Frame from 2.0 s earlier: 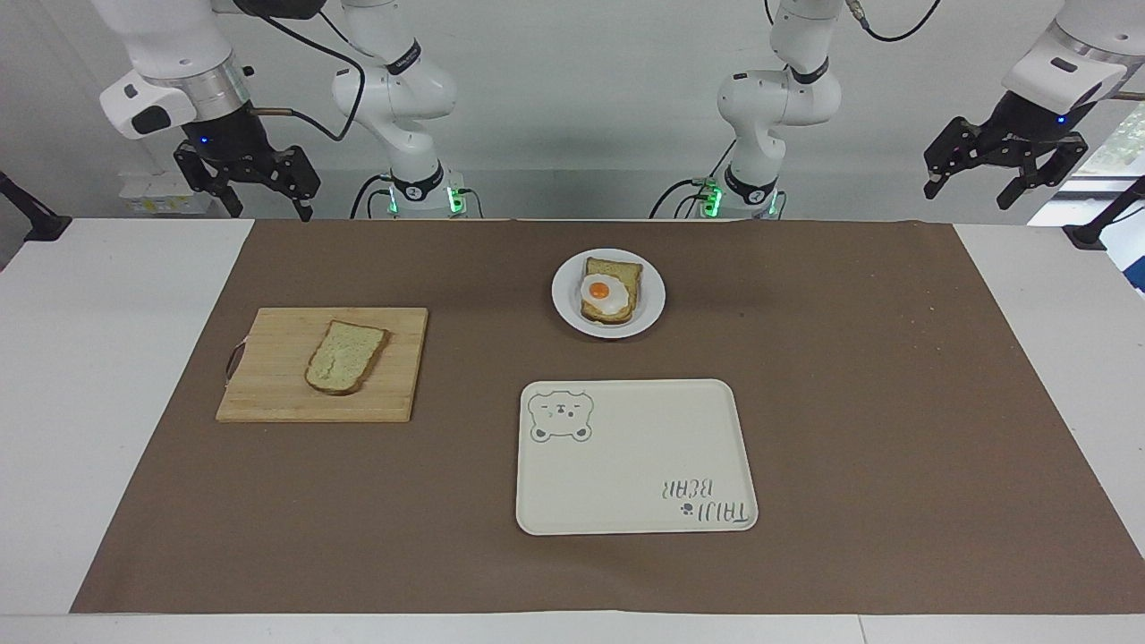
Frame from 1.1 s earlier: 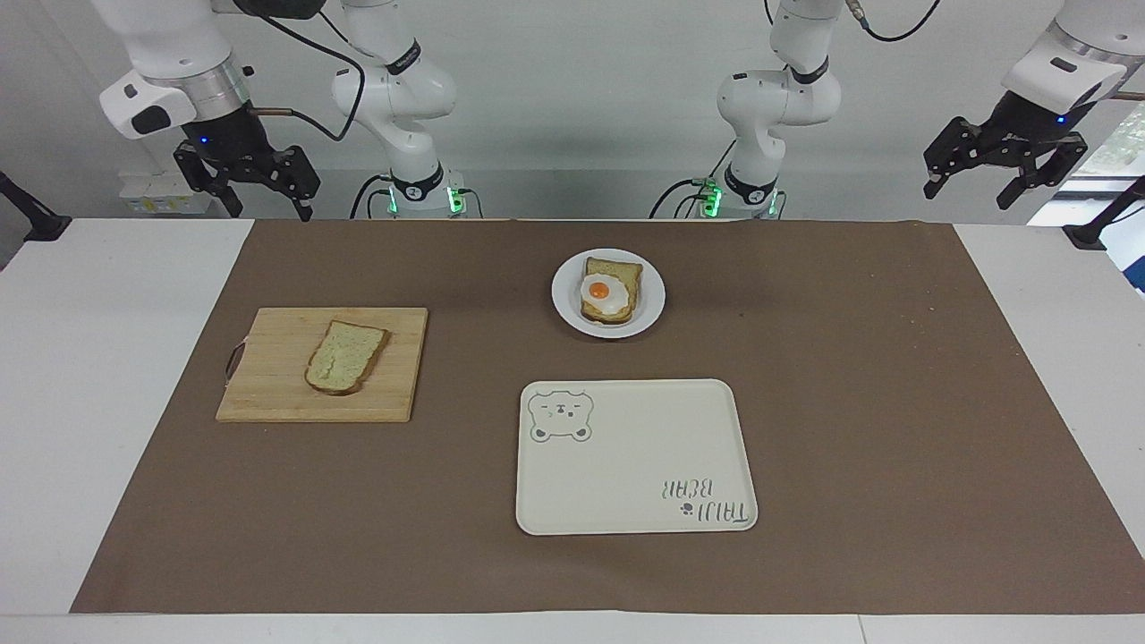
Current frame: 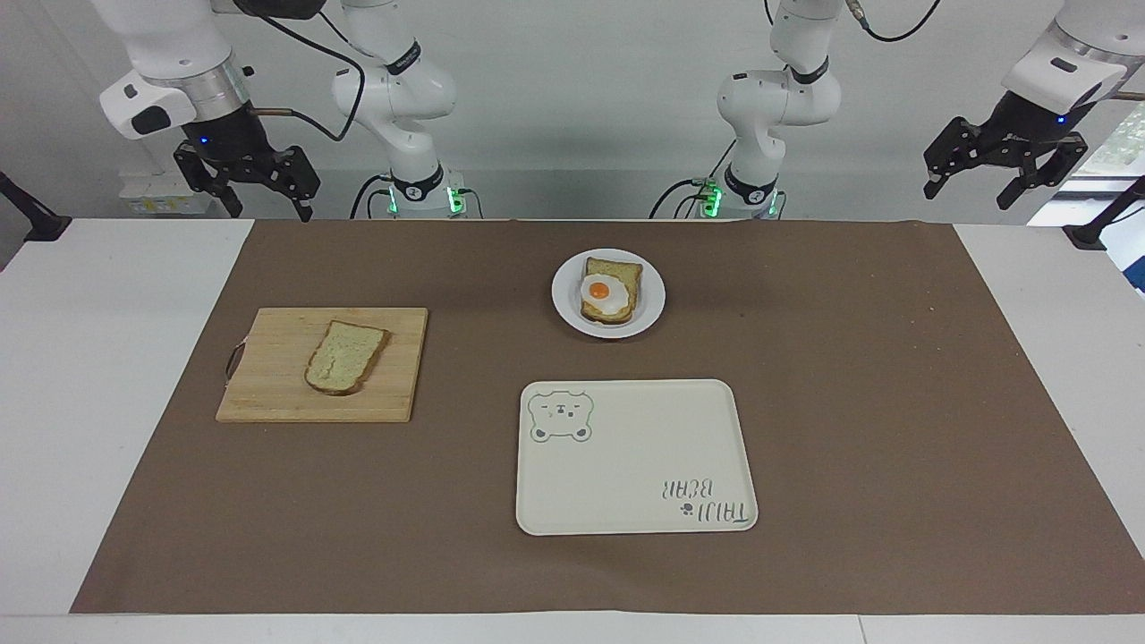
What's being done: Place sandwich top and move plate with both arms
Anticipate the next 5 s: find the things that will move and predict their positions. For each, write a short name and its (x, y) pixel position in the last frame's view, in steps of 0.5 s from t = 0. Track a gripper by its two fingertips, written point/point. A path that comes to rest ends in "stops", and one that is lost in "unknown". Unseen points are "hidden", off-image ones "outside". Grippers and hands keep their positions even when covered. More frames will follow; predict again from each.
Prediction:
robot's right gripper: (240, 213)/(305, 217) (237, 213)/(302, 217) (234, 258)/(297, 261) (247, 349)/(304, 350) (256, 361)/(307, 362) (277, 369)/(324, 371) (285, 374)/(330, 376) (305, 378)/(319, 378) (308, 378)/(315, 378) (302, 376)/(307, 376) (303, 351)/(308, 350)

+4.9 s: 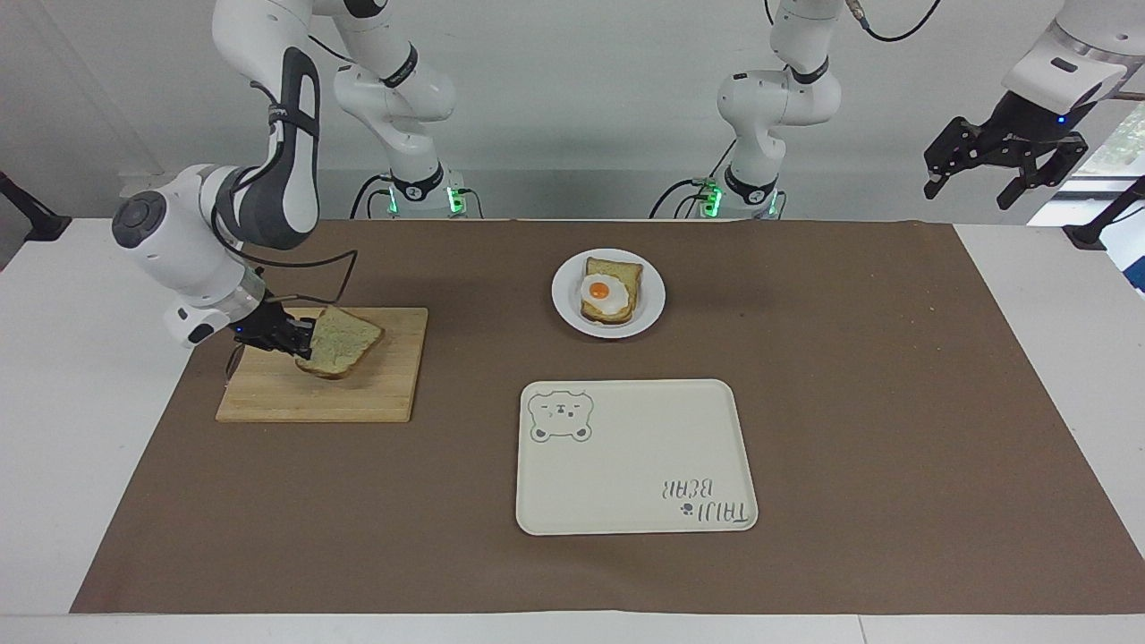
plain bread slice: (338, 342) (370, 307) (425, 299) (501, 293) (575, 284) (612, 281) (614, 286) stops
robot's right gripper: (301, 356)/(307, 356) (339, 325)/(344, 323) (393, 319)/(398, 318) (473, 311)/(478, 310) (545, 303)/(550, 302) (586, 296)/(591, 295) (597, 300)/(602, 299) (592, 313)/(597, 311) (593, 314)/(609, 306) (541, 345)/(586, 328) (472, 365)/(522, 353)

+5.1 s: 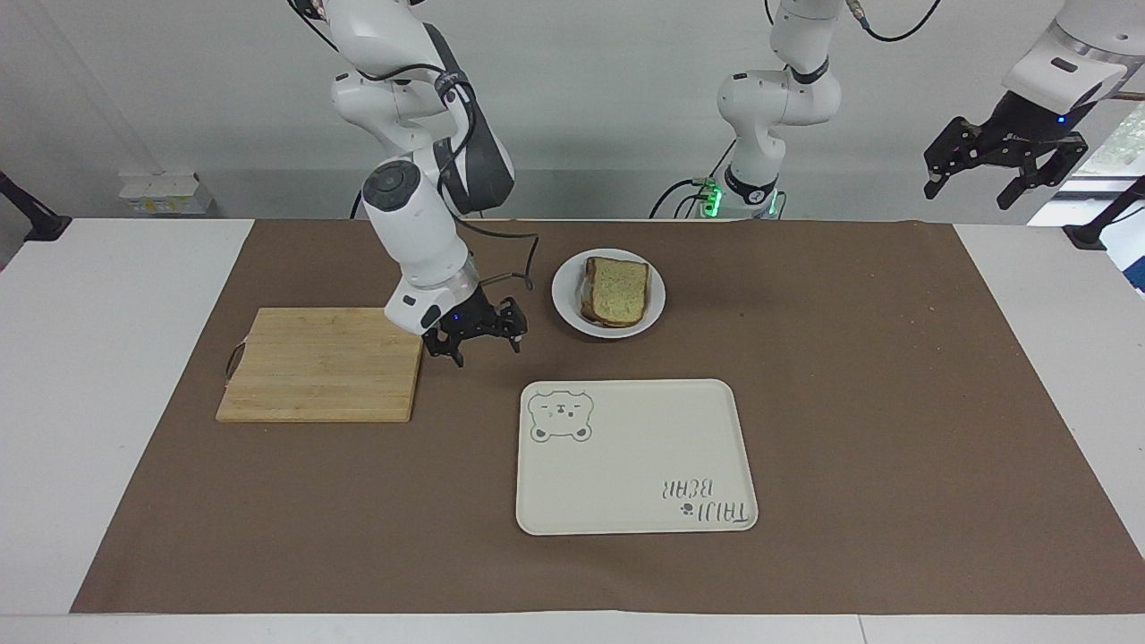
robot's left gripper: (933, 194)/(1002, 202) (933, 194)/(1002, 202) (929, 182)/(996, 190) (916, 181)/(982, 191) (859, 200)/(915, 219) (759, 240)/(802, 262) (703, 249)/(735, 274) (679, 259)/(697, 281) (650, 275)/(663, 290) (650, 282)/(661, 294) (651, 285)/(653, 287)
robot's right gripper: (462, 363)/(514, 350) (402, 345)/(461, 341) (337, 298)/(398, 301) (266, 255)/(326, 264) (216, 223)/(280, 230) (223, 217)/(287, 223) (223, 220)/(289, 224) (227, 216)/(293, 220) stops

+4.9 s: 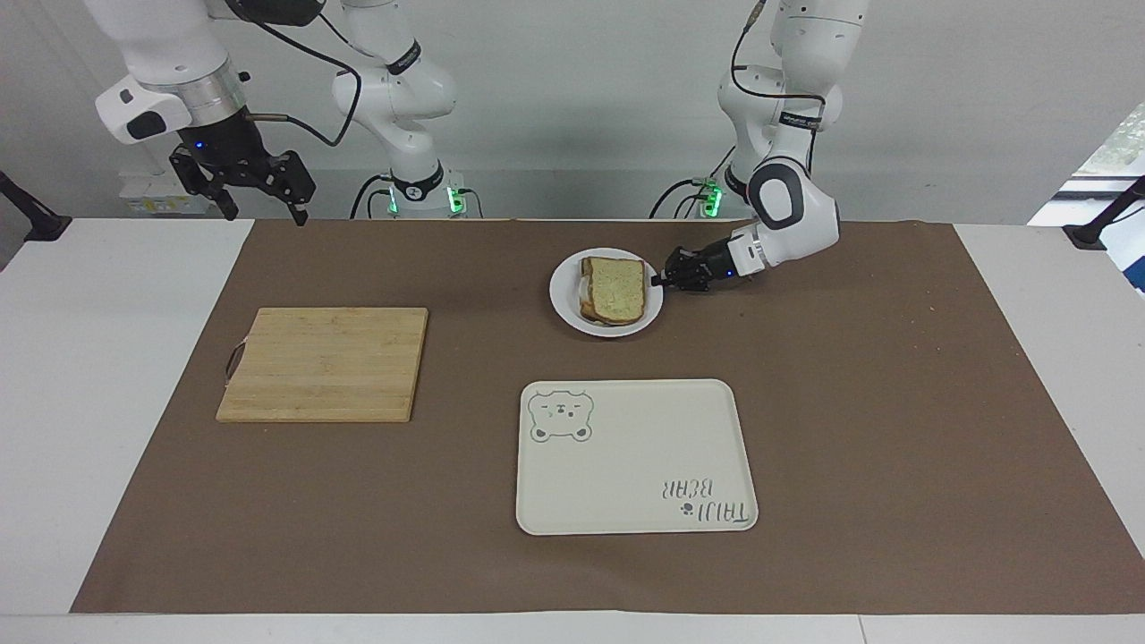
plain bread slice: (615, 290) (613, 285) (610, 288) (645, 332) (654, 402) (651, 444) stops
white round plate: (607, 292) (605, 290) (601, 294) (634, 337) (644, 407) (641, 447) stops
bread slice with fried egg: (608, 292) (606, 288) (603, 292) (636, 334) (646, 404) (644, 445) stops
robot's left gripper: (651, 286)/(654, 288) (649, 285)/(650, 286) (647, 285)/(648, 286) (688, 326)/(688, 327) (700, 390)/(701, 391) (696, 430)/(698, 431) (701, 424)/(719, 435) (774, 378)/(825, 399) (889, 288)/(958, 303) (913, 198)/(980, 212) (905, 187)/(973, 200)

